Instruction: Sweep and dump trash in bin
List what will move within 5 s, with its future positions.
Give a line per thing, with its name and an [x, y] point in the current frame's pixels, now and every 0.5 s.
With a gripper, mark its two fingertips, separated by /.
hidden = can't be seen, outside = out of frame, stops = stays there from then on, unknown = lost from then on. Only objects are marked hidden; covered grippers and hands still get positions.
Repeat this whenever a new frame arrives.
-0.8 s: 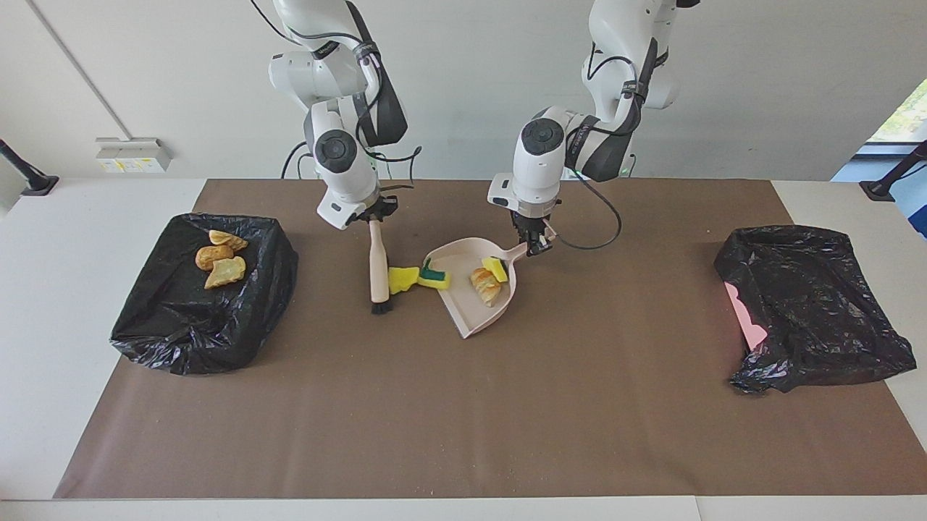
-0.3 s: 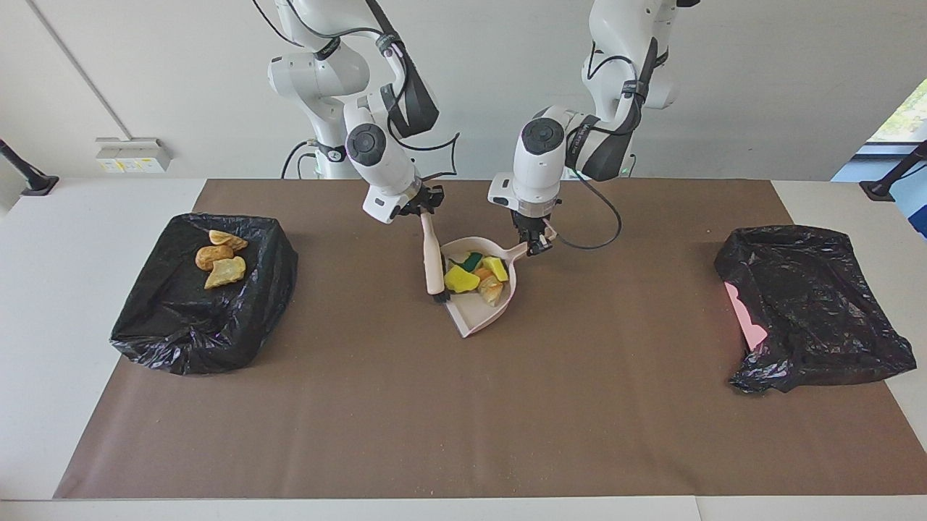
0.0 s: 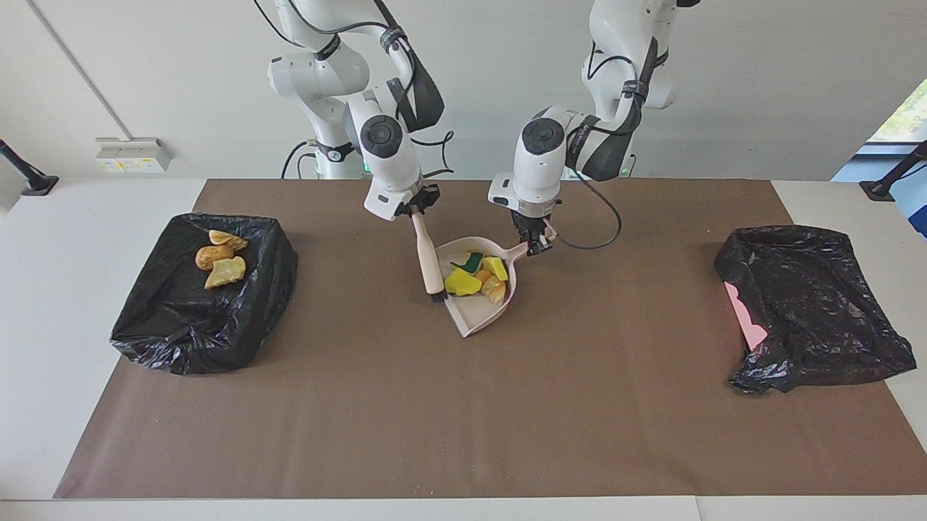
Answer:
pink hand brush: [427, 255] [425, 238] [423, 222] [461, 213] stops
pink dustpan: [475, 282] [508, 282] [540, 281] [668, 290] [771, 282] [849, 273] [876, 264] [897, 242] [877, 231] [776, 264] [664, 295]
large yellow sponge piece: [462, 282] [493, 282] [524, 281] [653, 292] [754, 286] [820, 285] [823, 297] [827, 314] stops
yellow and green sponge piece: [469, 265] [500, 264] [532, 263] [648, 267] [744, 261] [810, 256] [810, 260] [789, 269] stops
small yellow sponge piece: [495, 268] [529, 268] [562, 268] [683, 270] [782, 259] [852, 251] [855, 254] [827, 258] [810, 255] stops
striped bread roll: [491, 285] [524, 285] [556, 285] [688, 290] [792, 281] [860, 273] [852, 277] [832, 288] stops
robot's left gripper: [524, 245]/[530, 254] [530, 247]/[535, 257] [594, 247]/[601, 257] [715, 241]/[728, 251] [813, 222]/[829, 229] [905, 208]/[923, 215] outside outside outside [818, 200]/[836, 207] [678, 225]/[693, 229]
robot's right gripper: [412, 215]/[422, 212] [408, 206]/[419, 205] [417, 180]/[428, 180] [458, 178]/[468, 178] [458, 185]/[467, 185] [457, 184]/[468, 184] [448, 185]/[482, 184] [438, 186]/[476, 186] [403, 188]/[447, 187] [358, 189]/[406, 189] [327, 185]/[376, 187]

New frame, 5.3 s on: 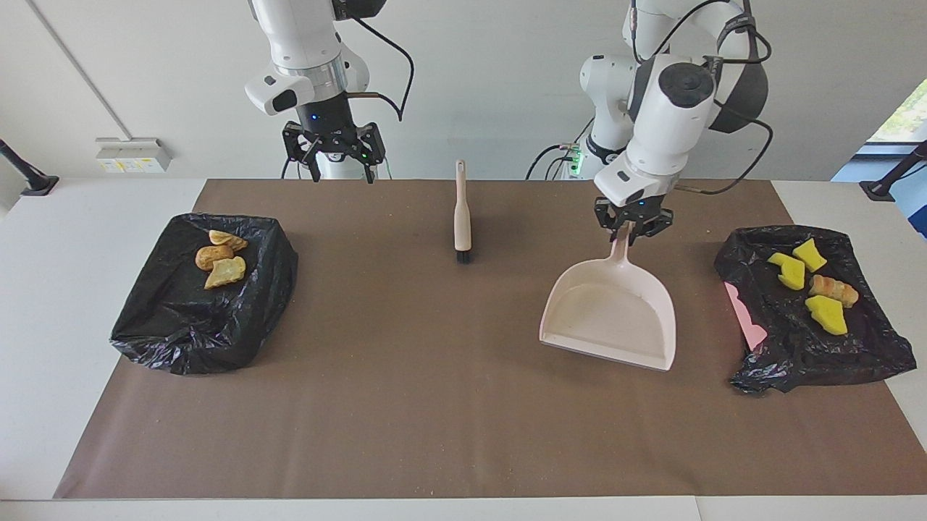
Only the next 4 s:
pink dustpan: [610, 308] [505, 341] [485, 347] [465, 349] stops
robot's left gripper: [608, 241]/[623, 244] [499, 277]/[513, 278] [474, 283]/[487, 284] [457, 288]/[471, 288] [458, 289]/[481, 290] [514, 267]/[557, 266] [639, 223]/[688, 227] [709, 162]/[763, 170] [714, 161]/[767, 169]
robot's right gripper: [319, 179]/[368, 181] [285, 168]/[337, 168] [241, 166]/[293, 165] [209, 165]/[260, 167] [199, 166]/[252, 166] [196, 166]/[250, 165] [198, 165]/[252, 165] [210, 164]/[264, 165] [209, 164]/[262, 165]

